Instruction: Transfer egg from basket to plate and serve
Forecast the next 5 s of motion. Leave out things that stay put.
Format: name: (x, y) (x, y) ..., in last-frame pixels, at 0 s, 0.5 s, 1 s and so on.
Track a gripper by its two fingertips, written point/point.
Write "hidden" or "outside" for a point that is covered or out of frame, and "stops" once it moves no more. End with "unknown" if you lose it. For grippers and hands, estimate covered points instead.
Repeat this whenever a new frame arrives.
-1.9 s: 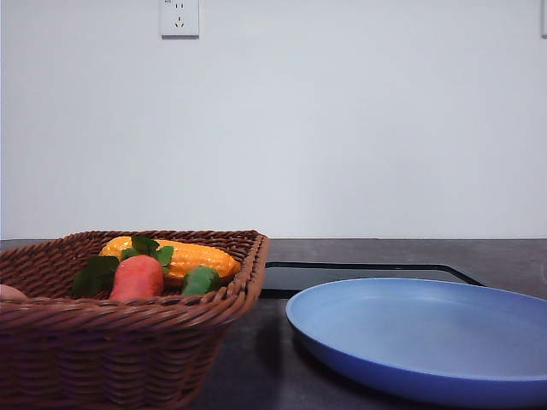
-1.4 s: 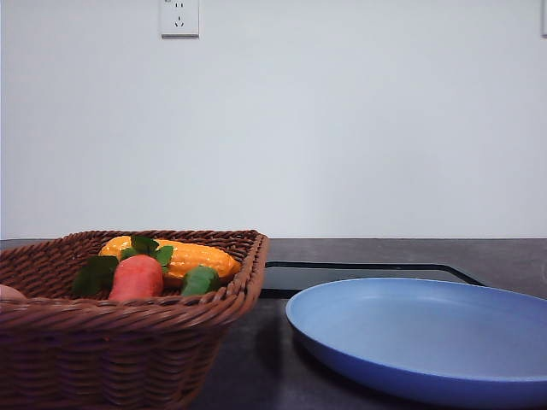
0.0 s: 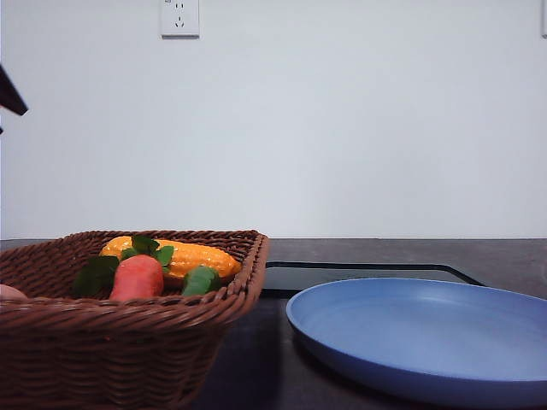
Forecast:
brown egg: (3, 309) (3, 309) (3, 309) (3, 309) (3, 309) hidden hidden hidden (97, 200) (191, 140) (321, 76)
blue plate: (441, 340) (440, 340) (439, 341) (439, 312) (449, 251) (453, 232) (452, 232) (452, 232) (441, 200) (415, 207) (389, 239)
left gripper: (1, 132)/(25, 112) (0, 132)/(26, 112) (0, 132)/(26, 112) (0, 129)/(38, 105) (0, 144)/(20, 130) (0, 192)/(15, 186) (0, 250)/(20, 249) (0, 309)/(25, 312) (49, 238)/(95, 251) (167, 140)/(231, 145) (293, 84)/(364, 73)
right gripper: outside outside outside outside outside outside outside outside (544, 193)/(545, 214) (526, 214)/(537, 235) (504, 242)/(523, 265)

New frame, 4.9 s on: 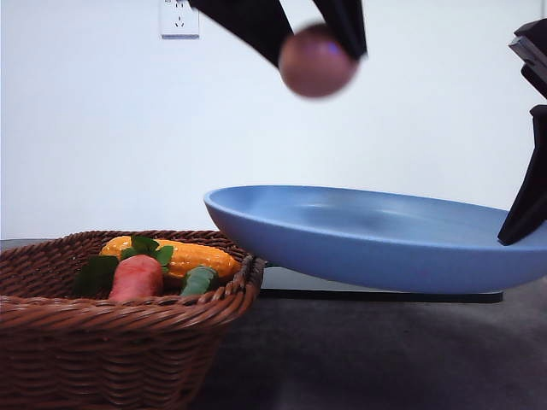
brown egg: (318, 61) (335, 138) (349, 199) (349, 188) (359, 175) (422, 202) (394, 237) (351, 251) (339, 251) (330, 253) (322, 255)
blue plate: (389, 239) (390, 239) (390, 238) (388, 223) (389, 201) (397, 216) (386, 247) (381, 263) stops
left gripper: (289, 70)/(361, 56) (309, 142)/(378, 141) (325, 199)/(392, 208) (321, 192)/(392, 202) (313, 181)/(391, 190) outside outside outside outside outside (0, 81)/(25, 67)
right gripper: (503, 242)/(523, 265) (504, 242)/(524, 265) (504, 241)/(523, 264) (501, 224)/(521, 245) (497, 195)/(517, 212) (484, 209)/(501, 216) (458, 241)/(472, 246) (446, 256)/(465, 267) (463, 192)/(479, 201) (474, 103)/(484, 106) (492, 67)/(497, 68)

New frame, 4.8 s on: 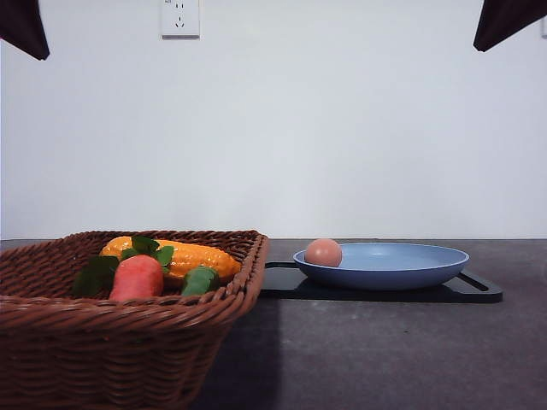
left gripper: (0, 73)/(44, 58) (0, 85)/(15, 72) outside outside outside outside outside outside outside outside outside
right gripper: (479, 50)/(484, 50) (501, 82)/(506, 85) (508, 97)/(511, 103) (508, 96)/(511, 103) (508, 96)/(511, 102) (508, 96)/(511, 102) (508, 96)/(511, 102) outside outside outside outside

